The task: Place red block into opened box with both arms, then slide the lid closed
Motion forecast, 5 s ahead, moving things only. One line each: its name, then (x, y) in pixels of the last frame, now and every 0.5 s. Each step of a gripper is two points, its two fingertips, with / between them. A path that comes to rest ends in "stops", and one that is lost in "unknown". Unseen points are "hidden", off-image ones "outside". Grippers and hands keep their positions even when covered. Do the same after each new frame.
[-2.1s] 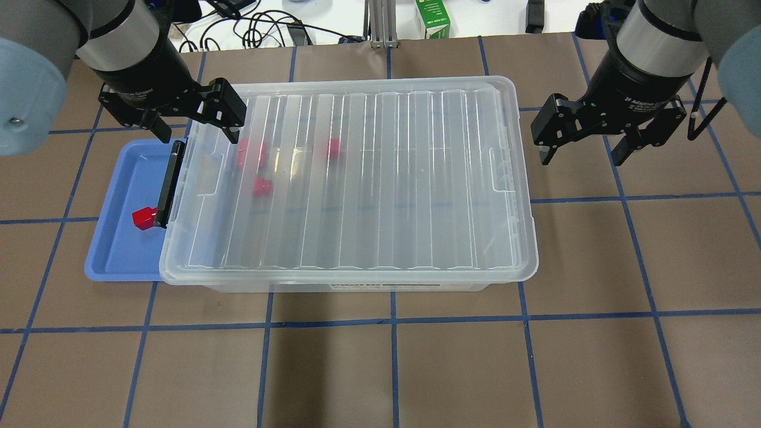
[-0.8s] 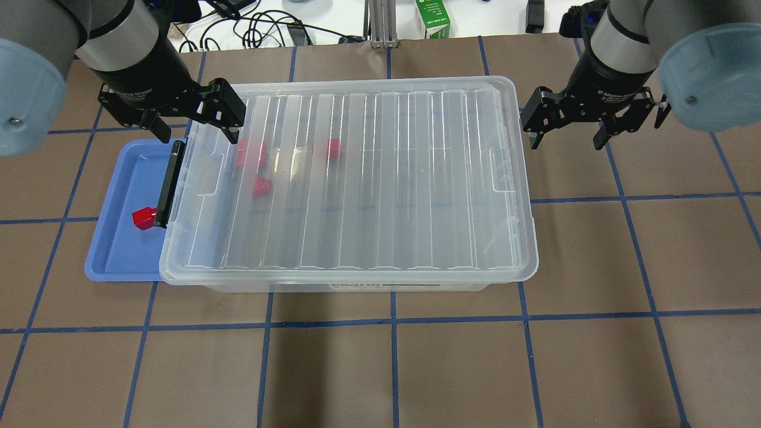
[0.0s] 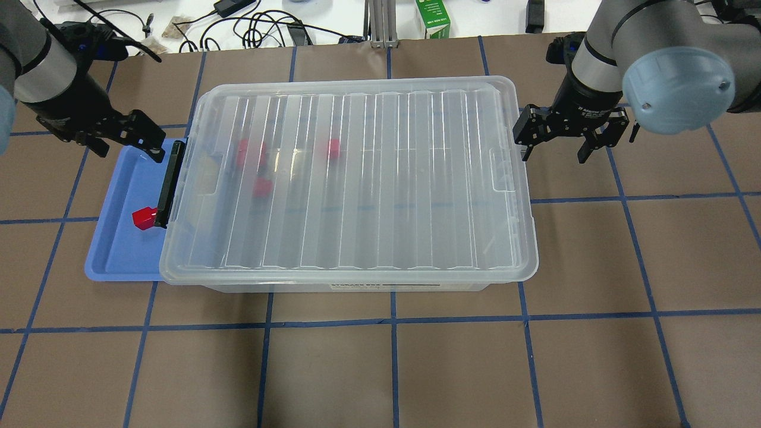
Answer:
clear plastic lid: (353, 180) (353, 180) (353, 180) (360, 180) (378, 178) (397, 177) (417, 176) (438, 174) (457, 174) (464, 174) (464, 174)
robot's left gripper: (109, 153)/(160, 158) (79, 155)/(119, 172) (87, 165)/(115, 188) (107, 177)/(131, 201) (121, 189)/(141, 214) (130, 195)/(147, 220) (135, 198)/(151, 221) (142, 207)/(150, 219) (145, 209)/(151, 219) (142, 207)/(153, 222) (140, 205)/(154, 226)
robot's right gripper: (526, 156)/(579, 158) (516, 165)/(566, 168) (512, 168)/(562, 172) (520, 171)/(569, 174) (536, 169)/(586, 170) (554, 166)/(603, 165) (573, 163)/(623, 160) (596, 161)/(646, 157) (611, 161)/(661, 156) (618, 162)/(668, 157) (622, 155)/(674, 149)

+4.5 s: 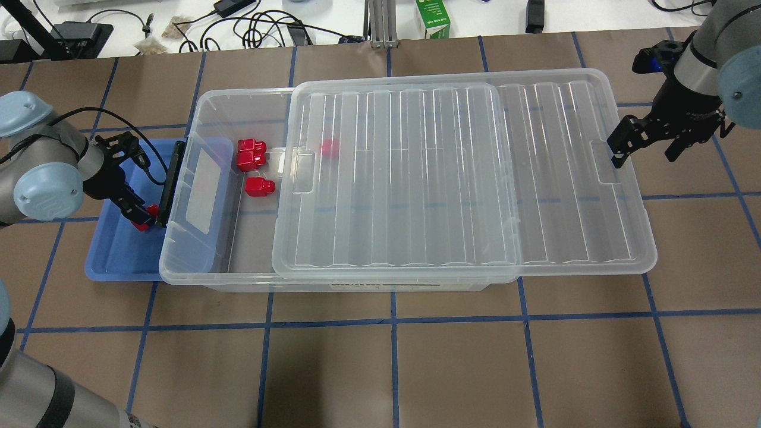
red block: (145, 219) (146, 216) (146, 214) (132, 198) (119, 152) (166, 135) (214, 163) (228, 182) (242, 201) (260, 218) (264, 222)
robot's left gripper: (143, 207)/(153, 222) (140, 205)/(154, 225) (140, 214)/(150, 229) (128, 203)/(135, 212) (97, 152)/(107, 161) (163, 137)/(180, 142) (212, 168)/(229, 170) (222, 185)/(239, 186) (226, 198)/(243, 199) (212, 192)/(248, 193) (190, 155)/(237, 156)
robot's right gripper: (618, 162)/(668, 157) (622, 156)/(673, 150) (635, 144)/(692, 139) (661, 141)/(730, 137) (669, 145)/(742, 143) (667, 149)/(738, 147) (665, 154)/(735, 151) (662, 161)/(732, 159) stops

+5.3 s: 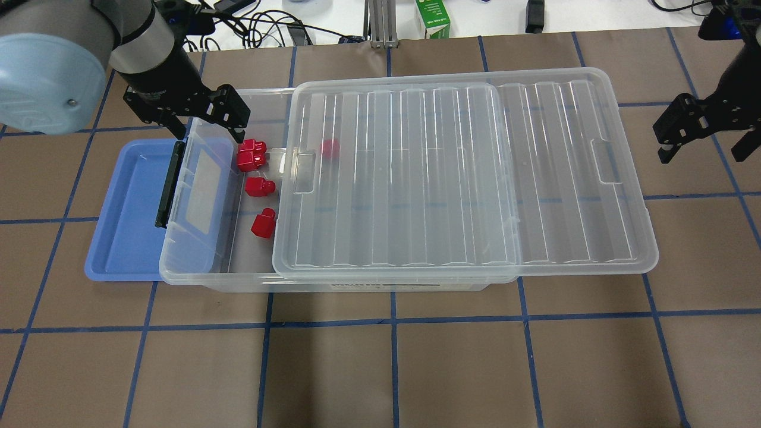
clear plastic lid: (464, 174) (464, 174) (464, 174) (464, 174) (457, 174) (438, 175) (413, 175) (389, 177) (372, 178) (366, 178) (365, 178)
robot's left gripper: (185, 136)/(239, 139) (163, 126)/(225, 130) (148, 126)/(210, 128) (135, 132)/(198, 132) stops
robot's right gripper: (665, 158)/(734, 156) (672, 165)/(735, 166) (670, 184)/(729, 187) (649, 185)/(704, 188) (643, 193)/(696, 196) (621, 196)/(674, 199) (591, 193)/(644, 195) (566, 194)/(619, 196) (548, 194)/(600, 196) (543, 195)/(595, 197) (557, 167)/(613, 168)

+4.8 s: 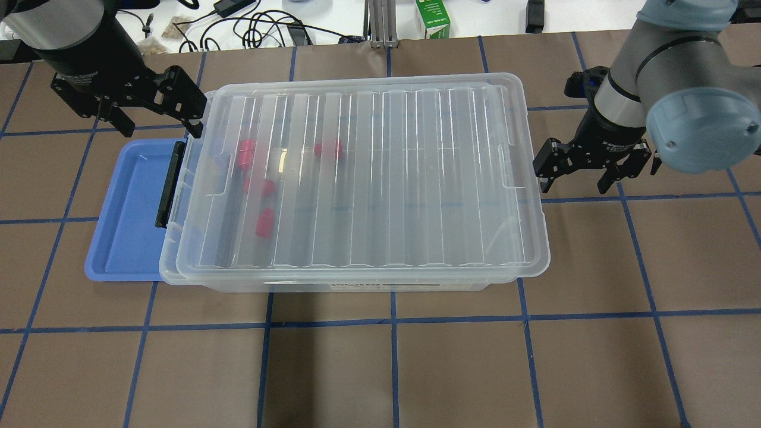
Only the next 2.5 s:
robot's right gripper: (546, 187)/(599, 188) (566, 154)/(627, 153) (550, 163)/(615, 161) stops

